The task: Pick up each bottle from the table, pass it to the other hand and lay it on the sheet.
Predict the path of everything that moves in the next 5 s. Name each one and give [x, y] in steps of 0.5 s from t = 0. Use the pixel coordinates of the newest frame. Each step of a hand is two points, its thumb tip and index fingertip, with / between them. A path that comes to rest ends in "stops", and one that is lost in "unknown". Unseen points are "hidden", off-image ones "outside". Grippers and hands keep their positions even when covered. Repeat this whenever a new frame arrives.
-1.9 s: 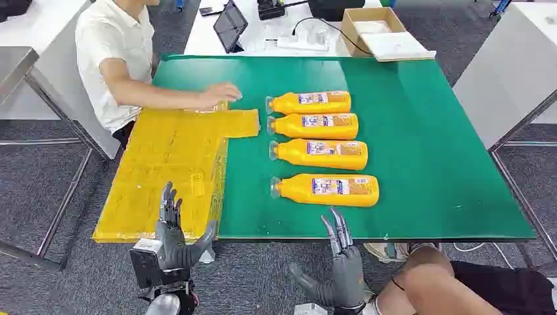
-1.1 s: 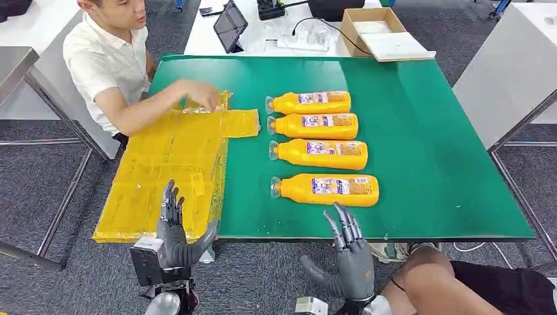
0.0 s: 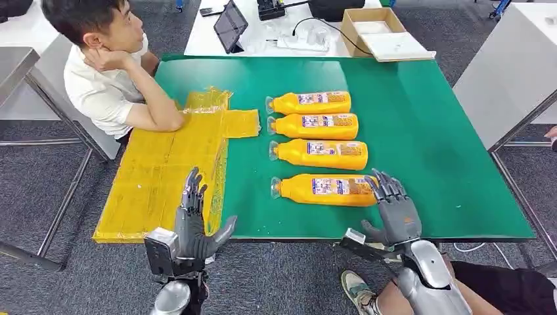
orange detergent bottle: [326, 190] [326, 190] [326, 190] [325, 188] [322, 184] [319, 184] [305, 175] [264, 188] [242, 202] [226, 214] [217, 218]
left robot hand: [235, 217]/[196, 168] [244, 216]/[206, 164] [246, 216]/[208, 164] [247, 216]/[210, 163] [247, 214]/[210, 163] [243, 215]/[205, 165] [227, 216]/[185, 172] [239, 232]/[202, 185] [240, 233]/[214, 187] [236, 229]/[223, 186] [233, 225]/[226, 190]
right robot hand: [363, 222]/[366, 178] [360, 218]/[359, 174] [355, 215]/[355, 171] [351, 210]/[352, 169] [348, 206]/[350, 170] [345, 206]/[348, 173] [322, 206]/[339, 168] [286, 221]/[299, 176] [262, 238]/[270, 187] [241, 254]/[245, 197] [234, 273]/[234, 205]
right hand of man in white shirt: [97, 50]/[84, 54] [97, 51]/[84, 56] [93, 56]/[80, 60] [92, 58]/[78, 62] [94, 57]/[80, 60] [93, 56]/[80, 59] [95, 53]/[82, 56] [97, 50]/[84, 53] [107, 43]/[96, 43] [119, 35]/[111, 31] [187, 72]/[188, 72]
right hand of seated operator: [553, 142]/[546, 136] [548, 144]/[539, 138] [539, 159]/[528, 147] [531, 168]/[520, 152] [528, 167]/[517, 152] outside outside outside outside outside outside

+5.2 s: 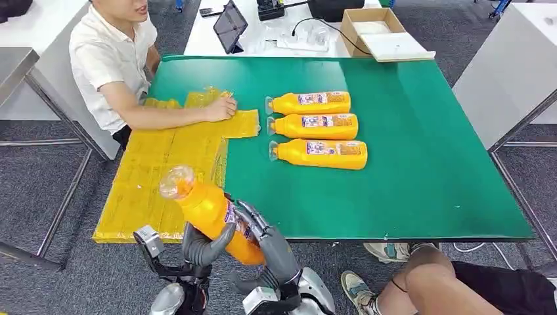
orange detergent bottle: [216, 218] [196, 197] [211, 184] [210, 183] [210, 187] [210, 188] [210, 188] [209, 170] [208, 140] [207, 111] [208, 92]
orange detergent bottle: [320, 154] [320, 154] [320, 154] [320, 154] [320, 154] [320, 154] [323, 158] [325, 168] [326, 180] [326, 190] [324, 188]
left robot hand: [232, 224]/[226, 193] [218, 209]/[177, 187] [222, 207]/[222, 160] [225, 197]/[225, 162] [230, 195]/[228, 161] [238, 190]/[226, 146] [226, 172]/[194, 123] [208, 170]/[162, 124] [198, 185]/[141, 141] [190, 195]/[126, 153] [198, 187]/[132, 143]
right robot hand: [235, 280]/[233, 207] [270, 278]/[271, 205] [292, 265]/[301, 191] [290, 260]/[293, 187] [291, 254]/[293, 184] [295, 251]/[298, 185] [298, 252]/[304, 187] [314, 245]/[322, 186] [340, 234]/[351, 182] [360, 222]/[371, 176] [354, 213]/[357, 162]
right hand of man in white shirt: [230, 98]/[236, 103] [231, 98]/[239, 104] [231, 98]/[239, 104] [231, 98]/[239, 104] [231, 98]/[239, 104] [233, 98]/[240, 103] [262, 129]/[270, 136] [272, 142]/[282, 149] [256, 128]/[268, 134] [243, 111]/[258, 116] [244, 91]/[256, 97]
right hand of seated operator: outside outside [513, 264]/[491, 260] [474, 266]/[451, 264] [531, 266]/[509, 273] outside outside outside outside [535, 153]/[516, 136] [526, 162]/[508, 145]

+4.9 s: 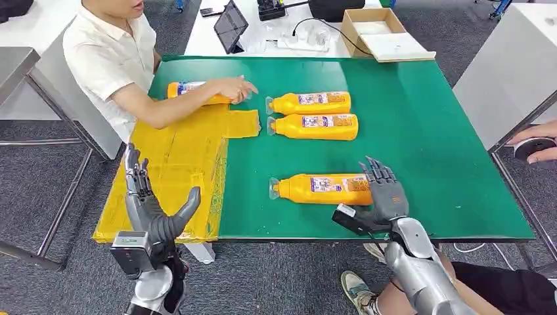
orange detergent bottle: [325, 189] [324, 187] [325, 183] [323, 181] [297, 186] [258, 187] [226, 200] [211, 207] [207, 206] [204, 206] [199, 200]
left robot hand: [197, 188]/[131, 144] [201, 185]/[138, 142] [207, 185]/[144, 141] [209, 187]/[152, 144] [207, 194]/[160, 157] [229, 209]/[191, 158] [237, 218]/[207, 160] [234, 222]/[213, 161] [231, 219]/[213, 167] [231, 214]/[213, 177] [228, 206]/[211, 178]
right robot hand: [357, 214]/[361, 163] [340, 207]/[342, 159] [335, 200]/[337, 167] [335, 197]/[339, 168] [315, 208]/[315, 172] [282, 210]/[282, 166] [255, 223]/[254, 177] [239, 230]/[237, 183] [232, 233]/[230, 183] [226, 238]/[224, 183] [214, 246]/[220, 187]
right hand of man in white shirt: [245, 85]/[258, 92] [239, 113]/[247, 117] [241, 114]/[249, 118] [242, 115]/[250, 120] [241, 114]/[249, 118] [241, 113]/[249, 118] [240, 111]/[248, 115] [239, 111]/[247, 115] stops
right hand of seated operator: [528, 160]/[508, 144] [517, 171]/[506, 151] [529, 173]/[519, 154] [554, 151]/[554, 141] outside outside outside outside outside outside outside

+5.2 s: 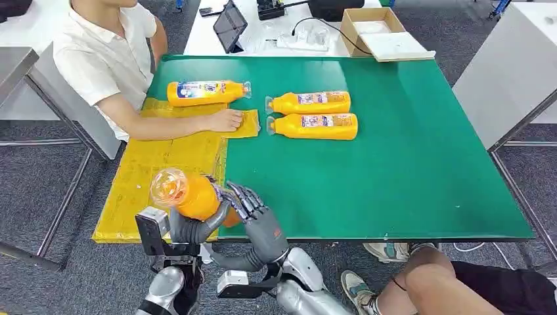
orange detergent bottle: [196, 197] [186, 184] [191, 182] [196, 179] [201, 176] [206, 179] [210, 183] [215, 186] [210, 185] [190, 140] [195, 111]
orange detergent bottle: [314, 126] [314, 126] [314, 126] [314, 126] [314, 126] [320, 134] [326, 142] [332, 150] [324, 185] [323, 193] [322, 190]
left robot hand: [226, 202]/[209, 177] [193, 211]/[188, 160] [200, 204]/[197, 159] [207, 196]/[206, 158] [213, 188]/[215, 157] [205, 176]/[188, 143] [197, 165]/[162, 128] [189, 153]/[135, 114] [178, 189]/[115, 151] [180, 194]/[113, 156] [191, 188]/[126, 147]
right robot hand: [207, 250]/[219, 191] [248, 270]/[251, 194] [255, 263]/[261, 189] [263, 256]/[272, 184] [270, 250]/[283, 179] [270, 251]/[284, 183] [270, 253]/[285, 186] [270, 255]/[285, 190] [332, 223]/[352, 174] [360, 211]/[373, 165] [357, 211]/[364, 162]
right hand of man in white shirt: [235, 111]/[243, 116] [235, 111]/[243, 116] [235, 112]/[243, 116] [234, 112]/[242, 116] [234, 112]/[242, 117] [258, 126]/[261, 133] [281, 140]/[280, 150] [305, 153]/[298, 167] [282, 174]/[288, 195] [245, 131]/[250, 142] [246, 96]/[251, 110]
right hand of seated operator: outside outside outside outside [533, 273]/[513, 271] outside outside outside [554, 124]/[541, 110] [538, 143]/[518, 128] [524, 160]/[501, 146]

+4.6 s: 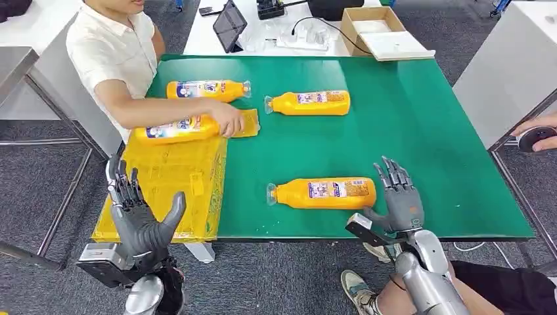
orange detergent bottle: [185, 129] [198, 107] stops
orange detergent bottle: [323, 193] [321, 189] [320, 189] [318, 187] [317, 183] [294, 166] [280, 168] [246, 186] [215, 202] [202, 207] [198, 207]
left robot hand: [181, 193]/[114, 156] [193, 186]/[129, 144] [205, 185]/[147, 142] [207, 185]/[153, 141] [210, 184]/[159, 140] [201, 191]/[149, 153] [210, 196]/[164, 160] [227, 211]/[195, 164] [239, 222]/[216, 166] [236, 213]/[207, 160] [232, 213]/[208, 175]
right robot hand: [364, 210]/[375, 164] [355, 211]/[361, 162] [346, 209]/[347, 163] [342, 204]/[343, 163] [340, 200]/[342, 166] [320, 193]/[326, 156] [311, 196]/[326, 148] [280, 210]/[287, 163] [250, 223]/[253, 178] [239, 228]/[238, 179] [233, 234]/[235, 174]
right hand of man in white shirt: [237, 119]/[241, 128] [248, 90]/[254, 105] [213, 131]/[219, 138] [199, 147]/[206, 153] [206, 144]/[213, 150] [207, 140]/[214, 146] [208, 141]/[215, 146] [205, 140]/[212, 145] [201, 138]/[208, 144] [202, 138]/[209, 144] [194, 135]/[201, 140]
right hand of seated operator: [533, 148]/[512, 133] [521, 163]/[499, 149] [516, 171]/[501, 155] [514, 169]/[499, 154] [532, 155]/[511, 146] outside outside outside outside outside outside

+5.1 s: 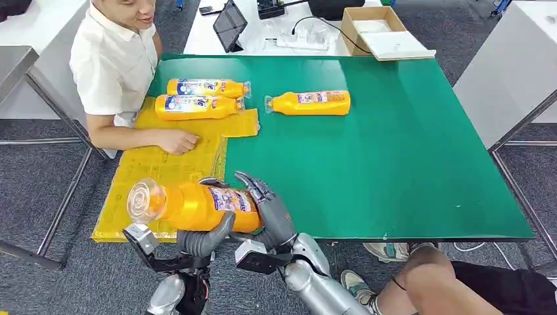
orange detergent bottle: [198, 207] [197, 208] [200, 200] [199, 195] [199, 192] [200, 188] [202, 187] stops
orange detergent bottle: [310, 103] [310, 103] [310, 103] [310, 103] [310, 103] [310, 103] [310, 103] [310, 103] [310, 103] [324, 139] [329, 176]
left robot hand: [231, 213]/[209, 179] [235, 215]/[211, 179] [198, 226]/[205, 172] [201, 218]/[210, 174] [205, 210]/[211, 174] [210, 203]/[214, 171] [219, 202]/[219, 166] [229, 201]/[224, 161] [198, 175]/[153, 132] [199, 190]/[139, 144] [208, 208]/[151, 160]
right robot hand: [231, 235]/[235, 173] [228, 241]/[231, 178] [264, 242]/[275, 178] [277, 251]/[279, 189] [277, 253]/[277, 191] [275, 252]/[275, 192] [280, 247]/[281, 190] [287, 241]/[290, 186] [282, 240]/[292, 182] [315, 227]/[338, 175] [344, 212]/[372, 167]
right hand of man in white shirt: [191, 134]/[198, 139] [169, 121]/[176, 126] [162, 131]/[164, 139] [152, 125]/[157, 133] [152, 130]/[156, 139] [152, 133]/[154, 141] [151, 133]/[154, 141] [151, 132]/[155, 139] [232, 103]/[238, 111] [290, 135]/[290, 146] [295, 175]/[291, 188]

